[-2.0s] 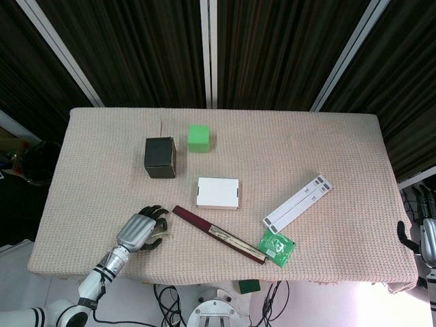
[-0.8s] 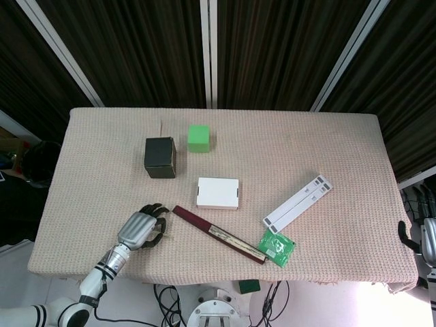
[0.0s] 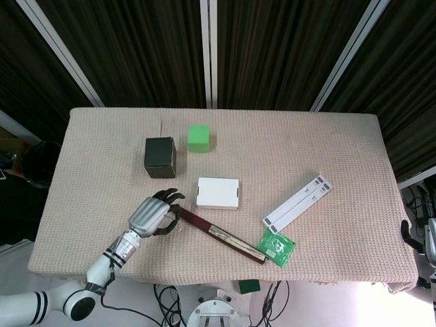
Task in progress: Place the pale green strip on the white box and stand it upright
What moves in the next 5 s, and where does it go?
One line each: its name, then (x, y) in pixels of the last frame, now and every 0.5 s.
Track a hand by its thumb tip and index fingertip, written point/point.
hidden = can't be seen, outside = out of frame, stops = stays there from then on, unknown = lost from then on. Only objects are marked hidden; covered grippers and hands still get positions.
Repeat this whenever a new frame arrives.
pale green strip: (176, 222) (203, 208) (209, 197) (214, 191) stops
left robot hand: (176, 221)/(178, 218) (202, 208)/(204, 205) (208, 196)/(210, 193) (212, 191)/(214, 188) (215, 191)/(217, 189) (217, 189)/(227, 180) (205, 201)/(216, 187) (123, 218)/(122, 190) (90, 220)/(79, 186) (82, 219)/(68, 185) (78, 219)/(63, 185)
right robot hand: (405, 221)/(420, 191) (409, 220)/(426, 191) (410, 221)/(427, 190) (410, 221)/(428, 190) (411, 220)/(429, 190) (412, 220)/(430, 190) (403, 213)/(416, 178) (335, 214)/(341, 174) (274, 217)/(272, 177) (238, 217)/(240, 190) (224, 216)/(226, 193)

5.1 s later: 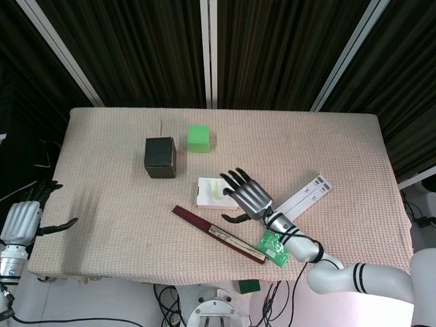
right robot hand: (221, 215)/(224, 193) (213, 215)/(217, 194) (214, 217)/(218, 198) stops

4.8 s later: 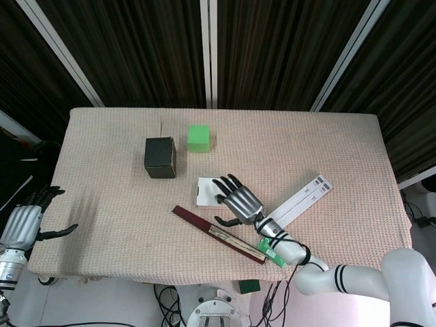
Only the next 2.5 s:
right robot hand: (215, 217)/(219, 202) (213, 214)/(217, 198) (213, 214)/(217, 199) (214, 212)/(217, 196) (212, 213)/(215, 196) (264, 202)/(266, 163)

